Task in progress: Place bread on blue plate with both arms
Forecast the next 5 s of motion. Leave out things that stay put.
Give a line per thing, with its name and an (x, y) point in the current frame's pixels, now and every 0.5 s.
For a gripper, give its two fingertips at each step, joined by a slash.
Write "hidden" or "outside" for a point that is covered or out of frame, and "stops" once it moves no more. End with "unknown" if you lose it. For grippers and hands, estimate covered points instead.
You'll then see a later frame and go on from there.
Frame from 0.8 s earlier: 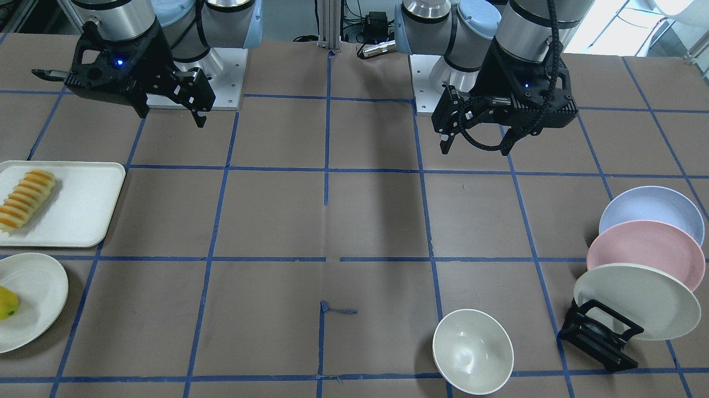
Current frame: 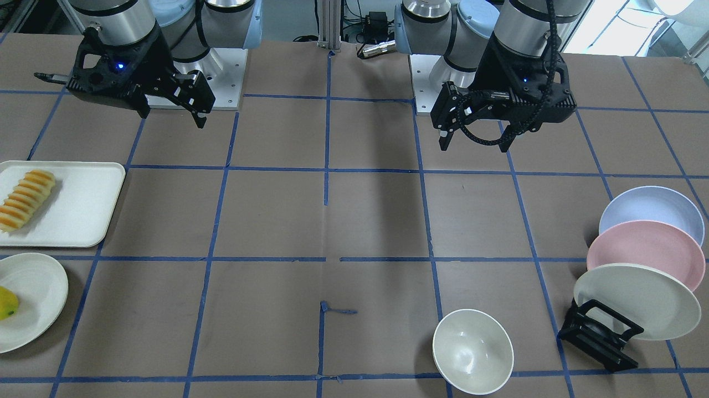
ridged yellow bread loaf: (25, 200) (25, 200) (25, 200) (25, 200) (25, 200) (25, 200) (24, 197) (20, 193) (17, 189) (47, 185) (96, 180)
light blue plate: (651, 220) (651, 220) (651, 220) (651, 220) (651, 220) (651, 220) (654, 218) (661, 215) (668, 211) (636, 203) (581, 191)
robot's left gripper: (499, 150)/(445, 148) (537, 163)/(483, 165) (616, 167)/(573, 180) (692, 151)/(671, 178) (702, 174)/(687, 202) (688, 188)/(677, 209) (686, 185)/(675, 204) (683, 194)/(682, 196) (689, 192)/(689, 192) (704, 173)/(704, 173) (642, 138)/(642, 138)
robot's right gripper: (201, 124)/(150, 115) (129, 140)/(83, 122) (38, 150)/outside (6, 190)/outside (18, 206)/outside (31, 205)/(1, 190) (35, 201)/(12, 190) (23, 194)/(17, 191) (21, 186)/(14, 184) (47, 185)/(41, 185) (88, 177)/(83, 177)

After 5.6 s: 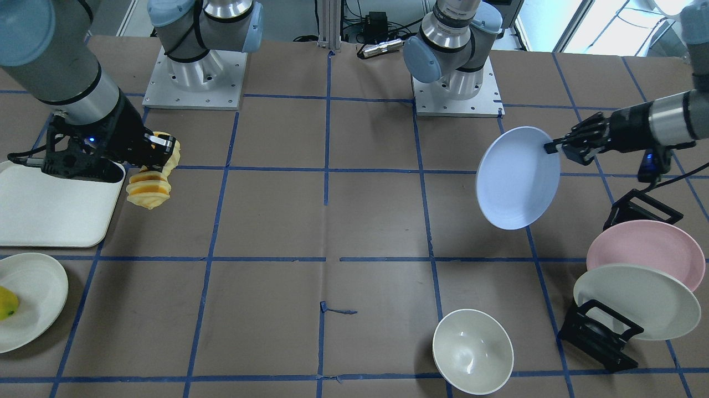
ridged yellow bread loaf: (154, 175) (180, 184) (206, 193) (235, 211) (268, 232) (302, 241) (323, 248) (322, 251) (311, 245) stops
light blue plate: (517, 178) (441, 208) (366, 238) (324, 255) stops
robot's left gripper: (547, 148)/(547, 148) (457, 188)/(457, 188) (379, 220)/(379, 220) (357, 229)/(357, 229) (375, 230)/(359, 240) (431, 218)/(394, 232) (461, 157)/(417, 168) (471, 136)/(424, 145) (482, 137)/(434, 145) (481, 143)/(431, 147) (481, 144)/(430, 146)
robot's right gripper: (159, 170)/(154, 169) (181, 169)/(175, 169) (201, 175)/(195, 175) (234, 196)/(229, 196) (278, 220)/(273, 220) (307, 227)/(302, 226) (331, 240)/(326, 239) (333, 243)/(323, 242) (344, 241)/(308, 236) (329, 237)/(288, 230) (250, 196)/(201, 189)

